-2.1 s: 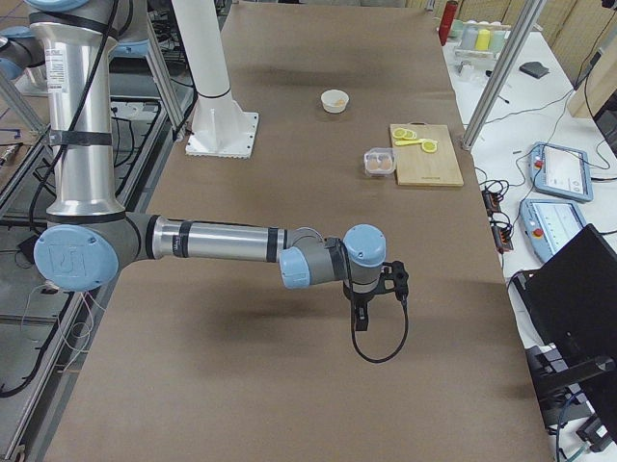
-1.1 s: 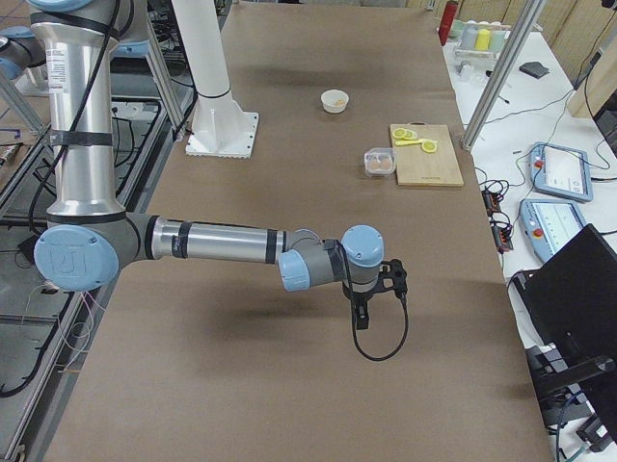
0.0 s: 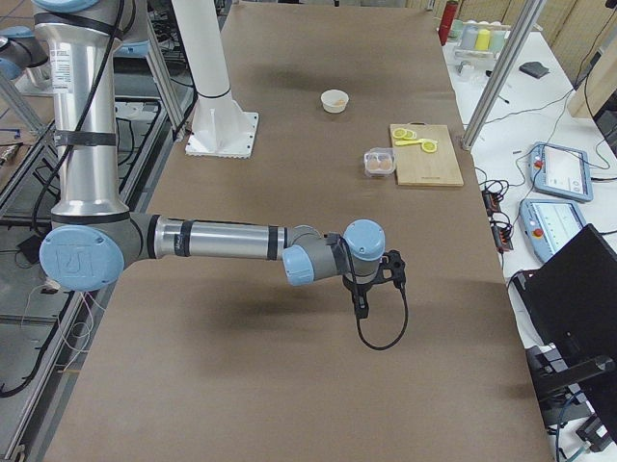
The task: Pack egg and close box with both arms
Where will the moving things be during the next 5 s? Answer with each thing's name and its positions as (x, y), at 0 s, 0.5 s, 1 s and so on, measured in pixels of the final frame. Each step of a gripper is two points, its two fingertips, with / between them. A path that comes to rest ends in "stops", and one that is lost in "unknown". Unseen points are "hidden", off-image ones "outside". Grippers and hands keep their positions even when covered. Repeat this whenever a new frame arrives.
robot's left gripper: (334, 7)/(334, 11) (340, 30)/(347, 34) (338, 67)/(349, 73) (329, 92)/(338, 99) (329, 97)/(336, 102) (332, 101)/(338, 106) (332, 102)/(338, 108) stops

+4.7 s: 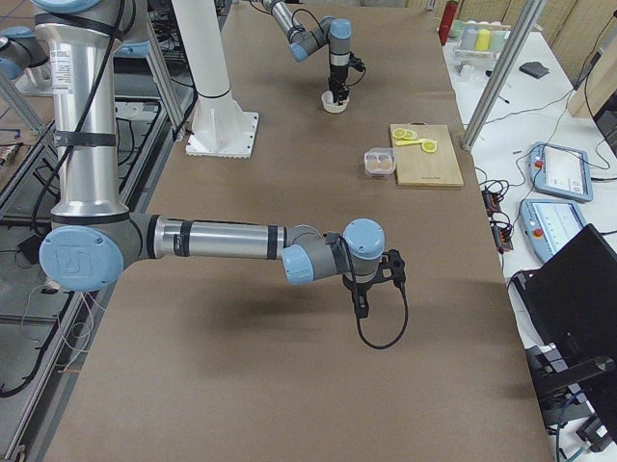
brown egg: (339, 103) (343, 97) (359, 97) (376, 97) (382, 106) (383, 118) (383, 129) (380, 135) (377, 142) (377, 146) (377, 148)
robot's left gripper: (335, 108)/(339, 111) (337, 101)/(342, 105) (344, 96)/(348, 98) (365, 98)/(367, 101) (384, 112)/(385, 115) (384, 127)/(382, 131) (376, 136)/(373, 141) (375, 143)/(370, 148) (374, 147)/(369, 153) stops

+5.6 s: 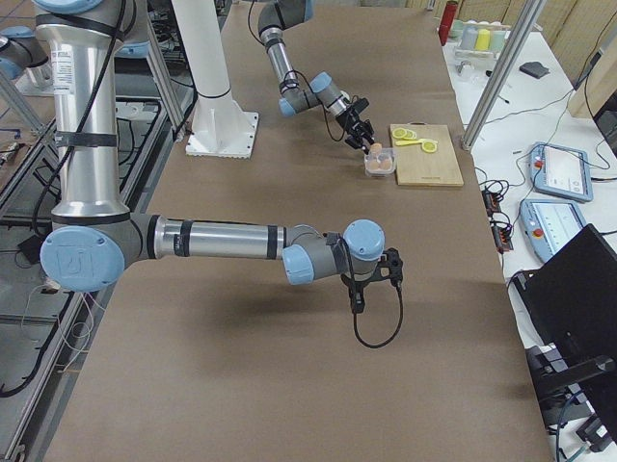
robot's left gripper: (375, 151)/(369, 157) (374, 151)/(368, 157) (377, 146)/(366, 156) (396, 118)/(388, 124) (399, 59)/(397, 62) (387, 17)/(389, 20) (377, 8)/(378, 12) (373, 3)/(374, 7) (370, 1)/(371, 5) outside/(365, 4) (349, 3)/(351, 8)
robot's right gripper: (351, 276)/(355, 307) (351, 276)/(355, 307) (350, 275)/(354, 306) (353, 273)/(357, 304) (367, 268)/(371, 298) (388, 229)/(391, 255) (389, 186)/(389, 202) (387, 166)/(387, 167) (384, 145)/(384, 145) (389, 158)/(389, 158) (388, 223)/(388, 223)

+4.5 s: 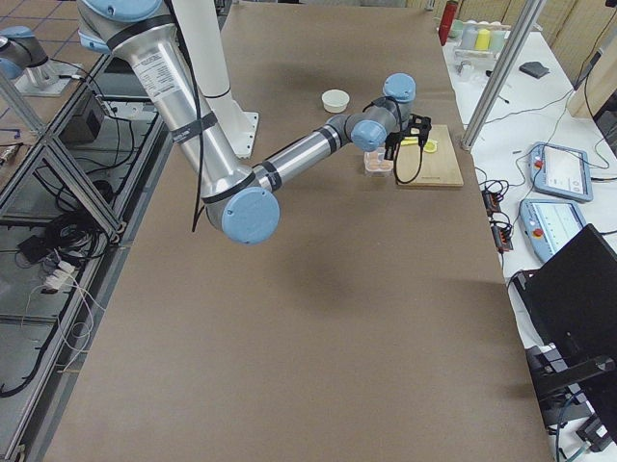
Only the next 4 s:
robot's left gripper: outside/(364, 4) (348, 4)/(350, 8) (337, 7)/(338, 12) outside/(339, 4) stops
robot's right gripper: (389, 160)/(389, 160) (387, 228)/(387, 228) (368, 279)/(368, 280) (353, 291)/(356, 308) (348, 290)/(354, 322) (346, 286)/(352, 317) (346, 284)/(351, 314) (347, 283)/(353, 313) (350, 281)/(356, 311)

